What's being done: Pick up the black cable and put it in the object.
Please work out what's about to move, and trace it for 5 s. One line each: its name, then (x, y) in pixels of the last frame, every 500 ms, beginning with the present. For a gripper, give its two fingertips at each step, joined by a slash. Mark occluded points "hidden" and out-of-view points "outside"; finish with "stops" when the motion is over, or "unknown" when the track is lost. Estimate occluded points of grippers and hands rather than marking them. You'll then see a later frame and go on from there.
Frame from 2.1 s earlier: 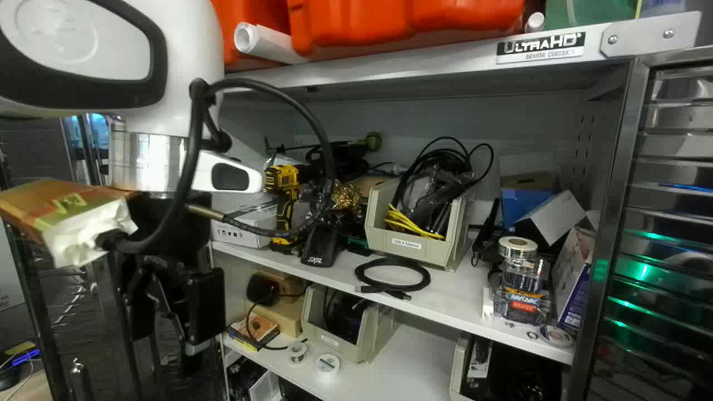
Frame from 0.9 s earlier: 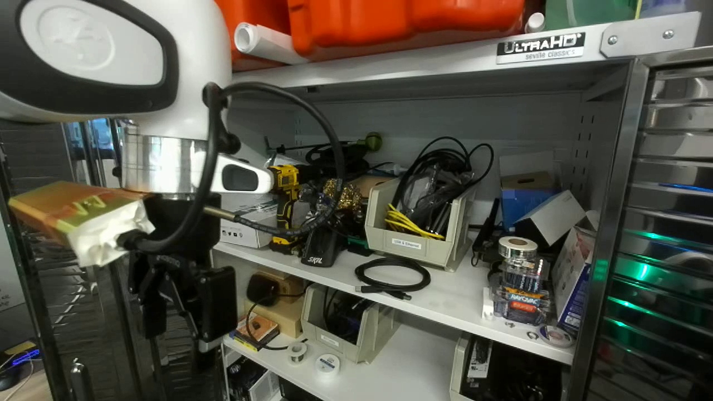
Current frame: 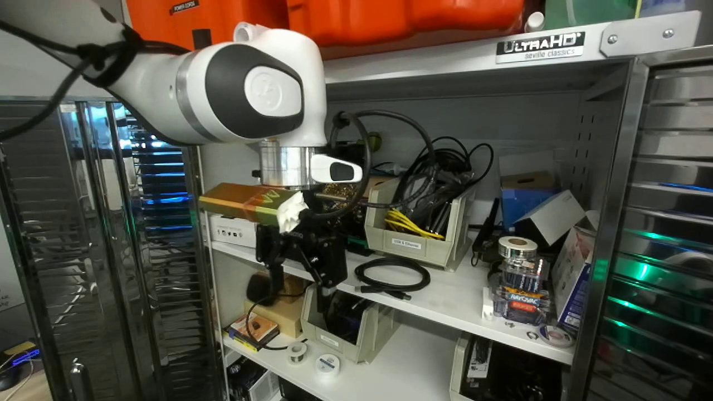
coiled black cable: (392, 276) (392, 276) (392, 276) (392, 276) (392, 276) (392, 276) (392, 276) (392, 277) (378, 277) (365, 278) (364, 262)
gripper: (324, 310)/(280, 293) (376, 304)/(334, 289) (380, 306)/(350, 277) (383, 297)/(361, 263) (395, 299)/(377, 262) (396, 307)/(382, 271) (391, 299)/(378, 265) (385, 308)/(377, 284) (376, 300)/(374, 292) (366, 303)/(364, 296) (368, 287)/(365, 280)

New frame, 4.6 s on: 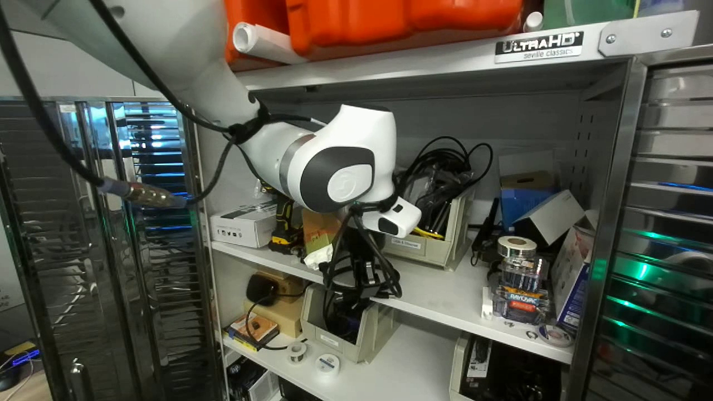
coiled black cable: (363, 278) (364, 258) (380, 227) (398, 195) (409, 191) (421, 189) (431, 189) (436, 191) (433, 187) stops
gripper: (364, 303)/(362, 296) (370, 283)/(366, 276) (378, 257)/(374, 250) (397, 216)/(392, 210) (415, 206)/(411, 200) (418, 197)/(414, 191) (422, 200)/(419, 195) (431, 209)/(418, 192) (418, 200)/(398, 175) (406, 196)/(383, 172) (402, 220)/(374, 198)

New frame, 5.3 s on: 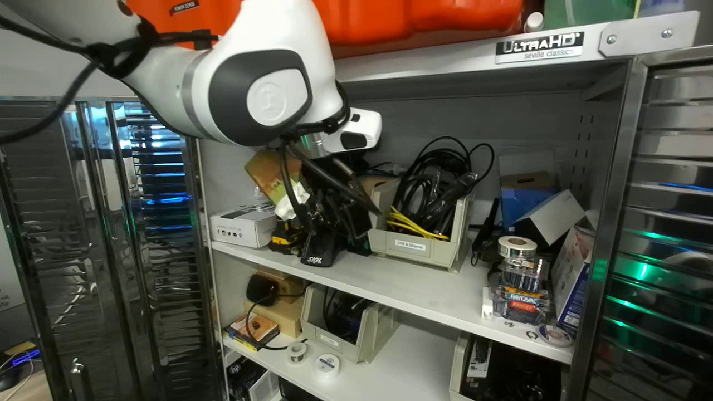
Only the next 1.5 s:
gripper: (363, 243)/(336, 219) (284, 274)/(261, 246) (201, 288)/(181, 260) (159, 278)/(141, 252)

